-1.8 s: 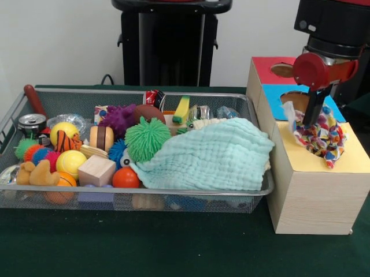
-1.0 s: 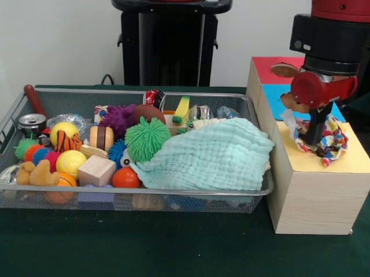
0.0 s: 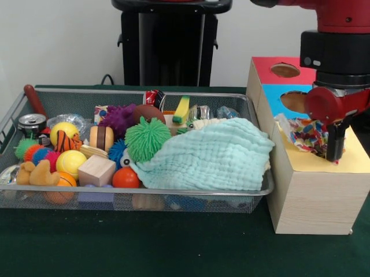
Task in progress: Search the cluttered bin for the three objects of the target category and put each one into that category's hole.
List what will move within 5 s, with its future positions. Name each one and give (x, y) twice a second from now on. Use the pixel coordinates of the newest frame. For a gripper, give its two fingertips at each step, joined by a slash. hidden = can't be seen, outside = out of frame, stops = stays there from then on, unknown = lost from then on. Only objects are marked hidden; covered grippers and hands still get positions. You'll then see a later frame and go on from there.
crumpled multicolored paper: (313, 137) (315, 134) (317, 133) (317, 133) (317, 133) (316, 134) (316, 134) (316, 136) (315, 138) (313, 142) (313, 145)
gripper: (333, 159)/(333, 159) (342, 153)/(342, 153) (356, 136)/(356, 136) (349, 127)/(349, 127) (331, 118)/(331, 118) (327, 121)/(327, 121) (326, 122)/(326, 122) (325, 130)/(325, 130) (327, 140)/(327, 140) (324, 160)/(324, 160) (322, 175)/(322, 175)

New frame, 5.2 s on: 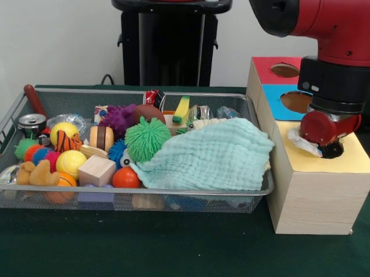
crumpled multicolored paper: (313, 146) (313, 146) (314, 140) (316, 137) stops
gripper: (322, 175)/(322, 175) (321, 176)/(321, 176) (319, 162)/(319, 162) (325, 130)/(325, 130) (337, 118)/(337, 118) (329, 112)/(329, 112) (313, 114)/(313, 114) (300, 125)/(300, 125) (287, 134)/(287, 134) stops

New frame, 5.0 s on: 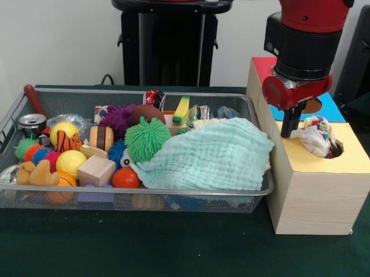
crumpled multicolored paper: (316, 136) (323, 140) (331, 144) (330, 145) (329, 148) (328, 149) (328, 148) (323, 146) (319, 145) stops
gripper: (288, 136)/(288, 136) (304, 142)/(304, 142) (321, 145)/(321, 145) (322, 149)/(322, 149) (315, 163)/(315, 163) (308, 167)/(308, 167) (310, 164)/(310, 164) (331, 134)/(331, 134) (355, 102)/(355, 102) (347, 98)/(347, 98) (334, 111)/(334, 111)

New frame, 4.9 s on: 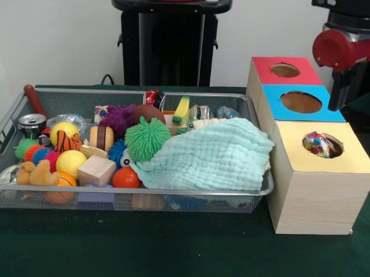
crumpled multicolored paper: (319, 145) (319, 145) (318, 147) (321, 155) (325, 159) (327, 154) stops
gripper: (336, 108)/(336, 108) (321, 124)/(321, 124) (309, 135)/(309, 135) (311, 152)/(311, 152) (309, 173)/(309, 173) (311, 161)/(311, 161) (318, 111)/(318, 111) (302, 60)/(302, 60) (217, 45)/(217, 45) (136, 53)/(136, 53) (120, 76)/(120, 76)

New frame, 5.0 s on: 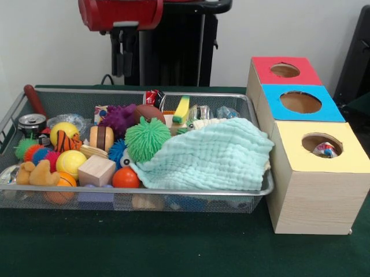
gripper: (120, 76)/(120, 76) (124, 96)/(124, 96) (115, 102)/(115, 102) (111, 100)/(111, 100) (115, 98)/(115, 98) (113, 96)/(113, 96) (104, 97)/(104, 97) (102, 100)/(102, 100) (106, 107)/(106, 107) (101, 106)/(101, 106) (86, 98)/(86, 98)

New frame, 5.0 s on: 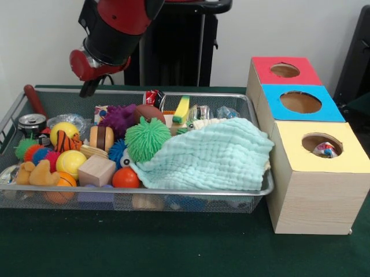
gripper: (86, 98)/(86, 98) (75, 94)/(75, 94) (70, 92)/(70, 92) (81, 95)/(81, 95) (91, 98)/(91, 98) (105, 98)/(93, 104) (106, 99)/(91, 106) (105, 105)/(91, 112) (107, 105)/(92, 112) (117, 107)/(104, 114) (118, 101)/(106, 109)

